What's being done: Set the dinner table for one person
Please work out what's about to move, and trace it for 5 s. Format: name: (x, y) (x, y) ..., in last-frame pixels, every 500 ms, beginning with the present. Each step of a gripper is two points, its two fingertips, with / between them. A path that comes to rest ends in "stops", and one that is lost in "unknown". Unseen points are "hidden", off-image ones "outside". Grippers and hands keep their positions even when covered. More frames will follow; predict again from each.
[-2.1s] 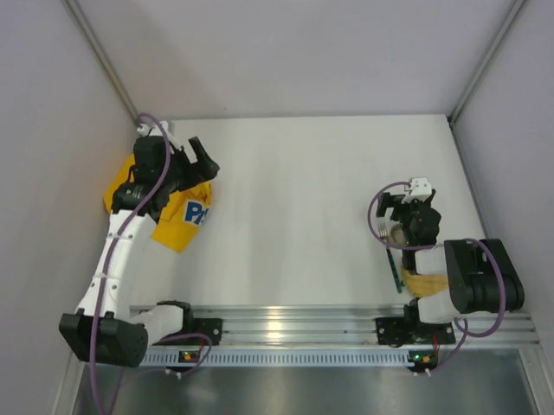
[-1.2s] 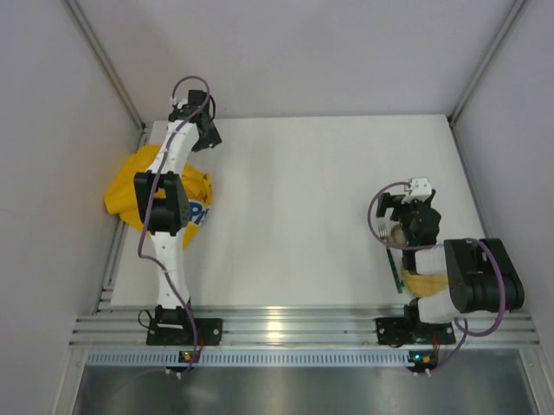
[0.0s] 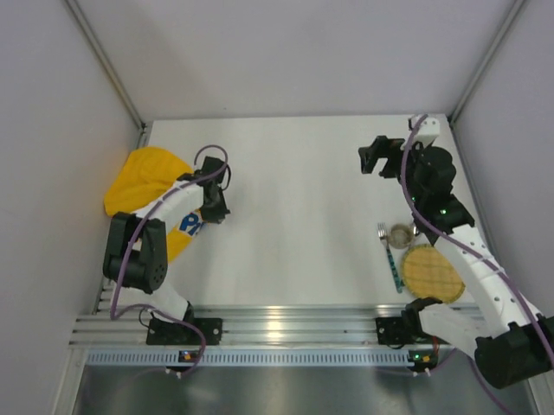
yellow cloth placemat: (158, 201) (160, 200) (162, 200) (190, 207) (253, 224) (254, 224) (253, 224) (266, 215) (288, 200) (292, 203) (292, 208)
robot's left gripper: (219, 221)/(219, 221) (187, 184)/(214, 172) (192, 190)/(193, 189) (248, 211)/(248, 211) (243, 210)/(271, 209) (190, 236)/(220, 226) (196, 253)/(223, 242) (218, 265)/(219, 265) (227, 226)/(227, 226) (218, 222)/(218, 222) (193, 236)/(218, 223)
robot's right gripper: (362, 148)/(392, 147) (358, 177)/(386, 181) (361, 186)/(391, 187) (354, 181)/(383, 182) (328, 186)/(353, 190) (300, 195)/(324, 199) (284, 202)/(300, 203) (292, 208)/(292, 208) (353, 202)/(353, 202) (368, 231)/(368, 231) (366, 228)/(381, 233)

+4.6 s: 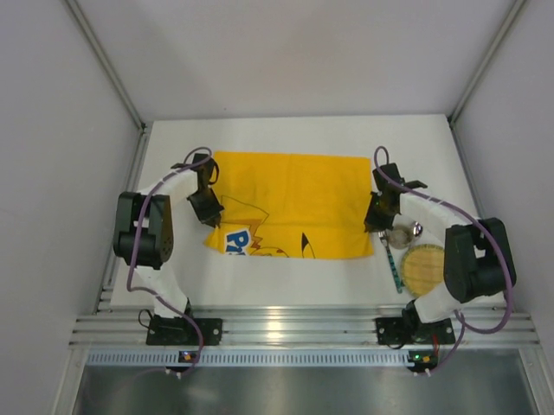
green-handled fork: (390, 257) (391, 258) (391, 259) (391, 259) (391, 259) (393, 259) (392, 258) (336, 231) (270, 207) (252, 212) (239, 217)
small grey cup: (400, 236) (406, 235) (409, 235) (410, 235) (411, 235) (413, 235) (413, 234) hidden (412, 235) stops
robot's left gripper: (217, 227)/(217, 227) (188, 235)/(214, 222) (184, 224)/(210, 210) (187, 236)/(213, 222) (186, 236)/(213, 223) (186, 234)/(213, 222) (188, 232)/(214, 220) (190, 232)/(216, 221) (184, 228)/(212, 216) (174, 242)/(204, 228) (174, 243)/(204, 229)
robot's right gripper: (368, 230)/(368, 230) (365, 229)/(389, 235) (378, 211)/(400, 215) (383, 246)/(398, 248) (384, 254)/(393, 255) (389, 253)/(398, 255) (392, 253)/(393, 253) (387, 224)/(388, 224) (264, 202)/(265, 202) (238, 211)/(240, 211) (238, 212)/(252, 217)

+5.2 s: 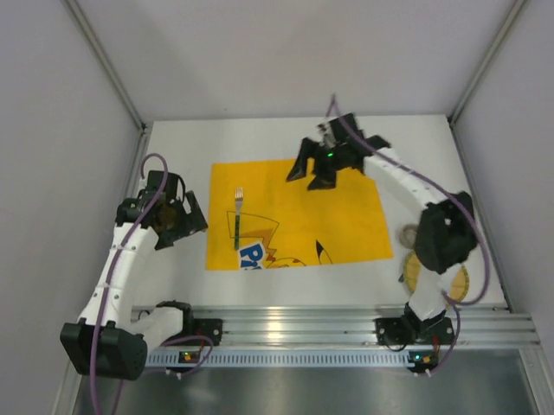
small grey cup: (412, 235) (412, 235) (412, 235) (397, 193) (340, 156) (340, 175) stops
round woven plate: (435, 274) (435, 274) (435, 274) (435, 274) (435, 274) (435, 274) (435, 274) (435, 274) (434, 258) (415, 205) (414, 201)
green-handled spoon: (417, 252) (417, 252) (417, 252) (417, 252) (417, 252) (417, 252) (417, 252) (417, 252) (411, 242) (391, 205) (389, 203)
robot's right gripper: (288, 180)/(307, 188) (414, 223)/(429, 238) (415, 240)/(422, 247) (419, 227)/(419, 227) (349, 163)/(349, 163) (339, 173)/(357, 180) (437, 207)/(458, 230) (413, 248)/(431, 270) (411, 228)/(425, 248) (393, 178)/(407, 195) (434, 180)/(446, 201)

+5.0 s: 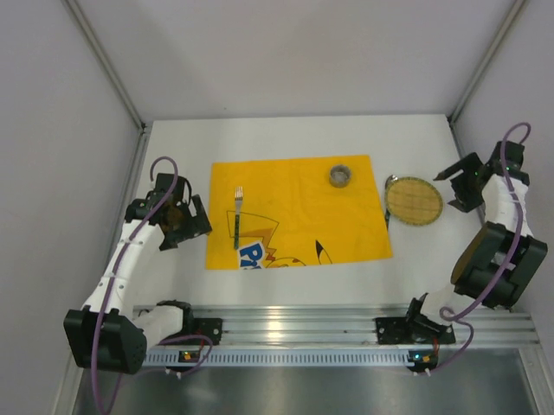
round woven plate: (414, 201) (414, 201) (417, 199) (432, 188) (407, 143) (304, 184) (281, 209) stops
robot's right gripper: (434, 180)/(446, 201) (414, 221)/(422, 242) (418, 220)/(419, 226) (433, 212)/(433, 212) (436, 159)/(436, 159) (315, 195)/(315, 195) (299, 210)/(299, 210) (303, 217)/(317, 223) (385, 194)/(398, 202) (388, 204)/(399, 209) (386, 201)/(396, 205)

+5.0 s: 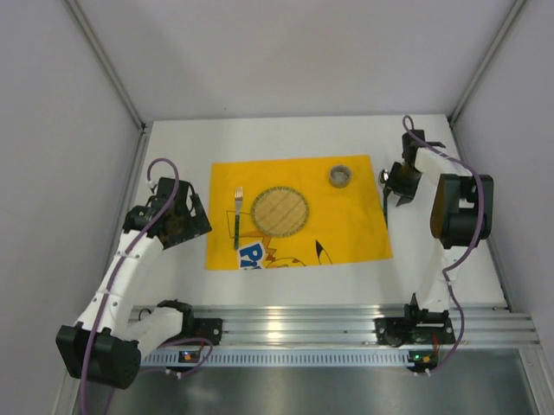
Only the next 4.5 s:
green-handled spoon: (385, 199) (383, 197) (388, 193) (394, 188) (331, 194) (324, 210) stops
robot's left gripper: (175, 242)/(205, 230) (173, 242)/(203, 230) (176, 243)/(206, 231) (178, 243)/(209, 233) (180, 243)/(211, 233) (181, 242)/(212, 233) (181, 236)/(213, 227) (181, 213)/(211, 213) (187, 213)/(215, 213) (183, 205)/(210, 203)
robot's right gripper: (386, 200)/(396, 204) (381, 196)/(391, 200) (384, 197)/(386, 197) (398, 178)/(399, 178) (325, 182)/(326, 182) (321, 207)/(325, 207) (318, 205)/(339, 205) (342, 194)/(370, 190) (364, 206)/(394, 207) (355, 213)/(387, 216)

